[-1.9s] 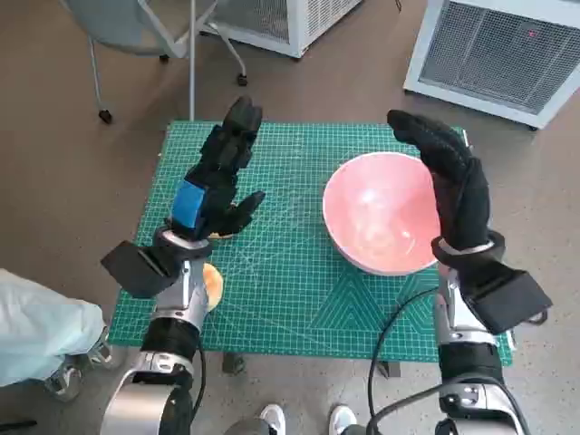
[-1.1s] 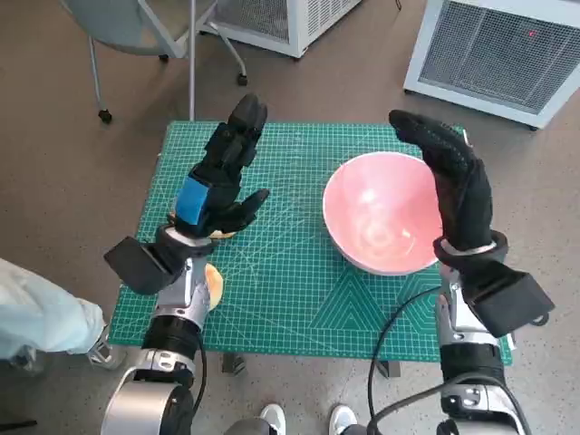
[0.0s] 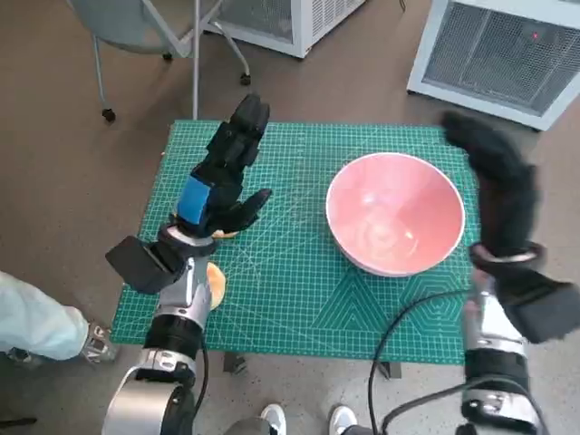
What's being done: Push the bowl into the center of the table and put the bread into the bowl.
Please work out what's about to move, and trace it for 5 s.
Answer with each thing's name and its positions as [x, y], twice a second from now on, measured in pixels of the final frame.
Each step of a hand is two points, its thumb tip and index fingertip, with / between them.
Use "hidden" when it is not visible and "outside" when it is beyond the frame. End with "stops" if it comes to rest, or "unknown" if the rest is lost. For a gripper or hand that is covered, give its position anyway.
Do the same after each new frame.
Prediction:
pink bowl: [391, 213] [391, 213] [391, 213] [387, 213] [363, 211] [341, 208] [324, 208] [315, 208] stops
left: [270, 191]/[254, 95] [273, 193]/[258, 98] [271, 191]/[256, 94] [268, 189]/[253, 94] [263, 189]/[246, 94] [253, 193]/[233, 99] [246, 195]/[223, 102] [244, 194]/[218, 102] [249, 194]/[225, 101] [258, 193]/[238, 97] [261, 194]/[252, 95]
right: [530, 168]/[444, 118] [565, 175]/[513, 133] [568, 170]/[525, 143] [539, 166]/[493, 147] [509, 161]/[462, 143] [488, 155]/[442, 135] [469, 149]/[423, 130] [464, 130]/[416, 117] [474, 103]/[420, 86] [474, 129]/[399, 95] [468, 146]/[389, 108]

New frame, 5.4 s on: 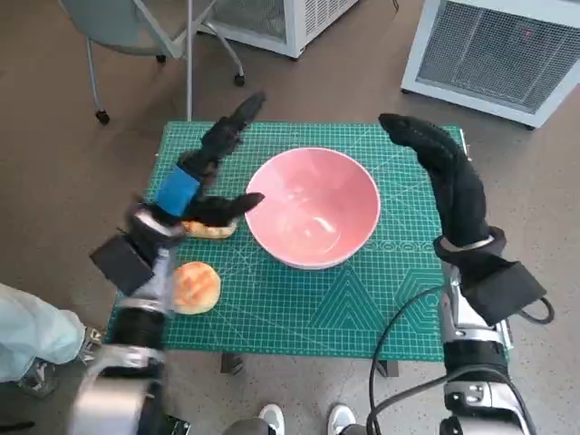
oblong ridged bread: [206, 217] [206, 217] [206, 217] [206, 217] [206, 217] [203, 212] [199, 203] [241, 180] [285, 168] [330, 194] [327, 215]
left: [263, 196]/[263, 94] [193, 184]/[198, 101] [187, 218]/[205, 147] [193, 226]/[212, 164] [199, 234]/[219, 182] [199, 232]/[219, 184] [196, 224]/[213, 177] [228, 201]/[257, 151] [265, 187]/[303, 137] [308, 208]/[348, 167] [306, 228]/[350, 185]
right: [462, 159]/[381, 118] [455, 164]/[376, 121] [449, 167]/[372, 123] [447, 167]/[370, 125] [446, 168]/[369, 126] [445, 170]/[369, 129] [444, 173]/[369, 132] [441, 176]/[367, 134] [438, 179]/[366, 137] [442, 182]/[370, 141] [447, 183]/[374, 139]

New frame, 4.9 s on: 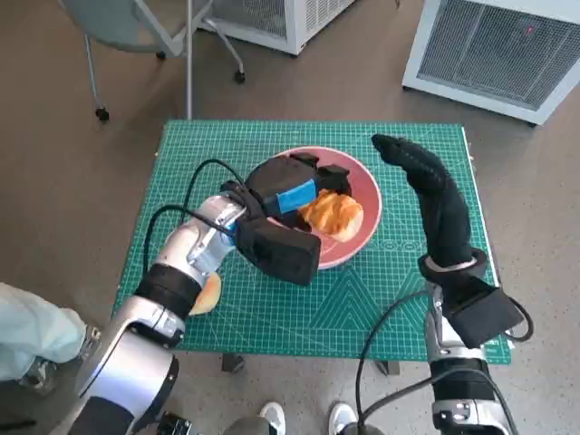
oblong ridged bread: [330, 214] [318, 219] stops
round bread bun: [196, 287] [196, 287] [196, 287] [196, 287] [196, 287] [196, 287] [196, 287] [196, 290] [196, 267] [196, 208] [265, 180]
left: [306, 227]/[349, 188] [300, 234]/[348, 175] [268, 239]/[315, 161] [191, 270]/[236, 191] [184, 298]/[228, 227] [188, 302]/[230, 237] [188, 310]/[231, 266] [188, 310]/[228, 275] [191, 287]/[226, 255] [198, 230]/[225, 190] [263, 205]/[297, 167]

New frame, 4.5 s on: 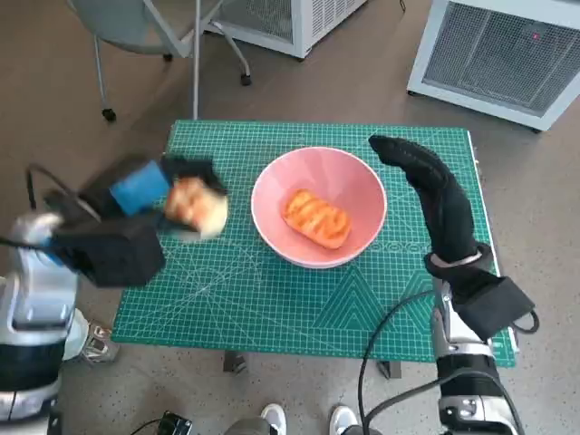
round bread bun: [196, 208] [265, 180] [322, 163] [331, 190] [334, 197] [333, 195] stops
left: [198, 230]/[225, 190] [263, 205]/[297, 167] [316, 189]/[356, 153] [324, 210]/[366, 179] [322, 217]/[368, 150] [307, 198]/[328, 108] [291, 179]/[288, 66] [276, 168]/[258, 38] [268, 175]/[260, 53] [269, 177]/[261, 59] [270, 177]/[262, 61]
right: [449, 179]/[371, 140] [452, 181]/[374, 141] [456, 182]/[378, 141] [468, 184]/[386, 141] [472, 184]/[389, 140] [479, 174]/[391, 126] [485, 164]/[393, 113] [491, 154]/[395, 100] [496, 146]/[397, 91] [500, 140]/[402, 86] [503, 136]/[405, 84]

